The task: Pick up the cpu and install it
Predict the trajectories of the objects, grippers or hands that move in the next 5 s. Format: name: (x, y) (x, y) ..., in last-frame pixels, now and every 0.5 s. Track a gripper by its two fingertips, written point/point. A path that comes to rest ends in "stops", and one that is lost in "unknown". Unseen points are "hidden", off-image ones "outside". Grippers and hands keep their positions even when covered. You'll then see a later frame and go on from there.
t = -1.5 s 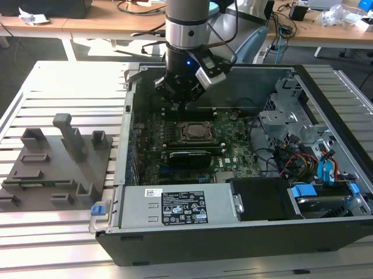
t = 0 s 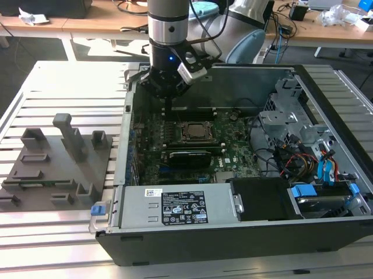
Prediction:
metal CPU socket lever: (178, 115) (178, 115) (178, 115) (178, 115) (178, 115) (179, 115) (180, 115) (185, 115) (189, 116) (193, 116) (193, 116)
gripper: (168, 109)/(168, 109) (168, 108)/(167, 108) (170, 107)/(170, 107) (173, 107)/(173, 107) (175, 107)/(174, 107) (176, 107)/(176, 107) (178, 107)/(178, 107) (180, 107)/(180, 107) (182, 108)/(181, 108) (184, 108)/(184, 108) (185, 108)/(185, 108)

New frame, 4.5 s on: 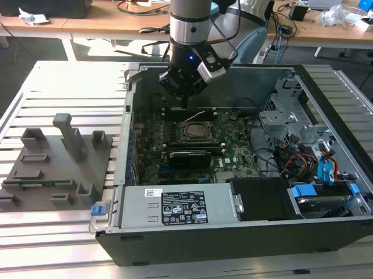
gripper: (184, 108)/(184, 108) (185, 108)/(185, 108) (185, 108)/(185, 108) (185, 111)/(185, 111) (185, 114)/(185, 114) (185, 115)/(185, 115) stops

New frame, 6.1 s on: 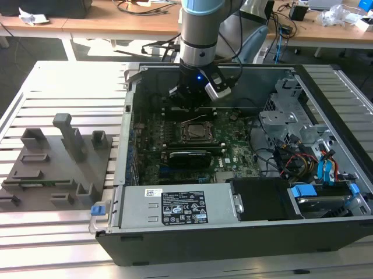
gripper: (190, 118)/(190, 118) (192, 118)/(192, 118) (195, 119)/(194, 119) (196, 120)/(196, 120) (198, 120)/(198, 120) (198, 120)/(198, 120) (198, 119)/(198, 119) (198, 118)/(198, 118) (199, 116)/(198, 116) stops

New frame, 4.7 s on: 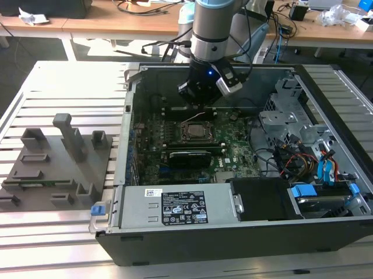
gripper: (199, 114)/(199, 114) (203, 114)/(202, 114) (207, 114)/(207, 114) (209, 114)/(209, 114) (210, 112)/(210, 112) (209, 110)/(209, 110) (205, 110)/(204, 110) (199, 110)/(199, 110) (195, 111)/(195, 111) (195, 113)/(195, 113) (195, 115)/(195, 115)

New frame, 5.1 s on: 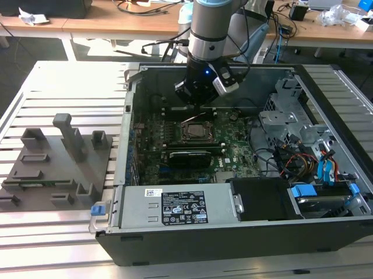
gripper: (195, 115)/(195, 115) (197, 117)/(197, 117) (199, 119)/(199, 119) (201, 120)/(200, 121) (201, 121)/(201, 121) (201, 121)/(201, 121) (201, 120)/(201, 120) (202, 121)/(201, 121) (202, 125)/(202, 125) (203, 130)/(203, 130) (204, 130)/(204, 130)

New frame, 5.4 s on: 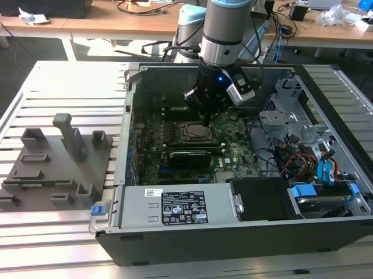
gripper: (205, 125)/(205, 125) (206, 118)/(206, 118) (206, 118)/(206, 118) (206, 118)/(206, 118) (206, 118)/(206, 118) (207, 120)/(206, 120) (207, 124)/(207, 124) (208, 128)/(208, 128) (207, 128)/(206, 128) (202, 132)/(202, 132) (200, 135)/(200, 135)

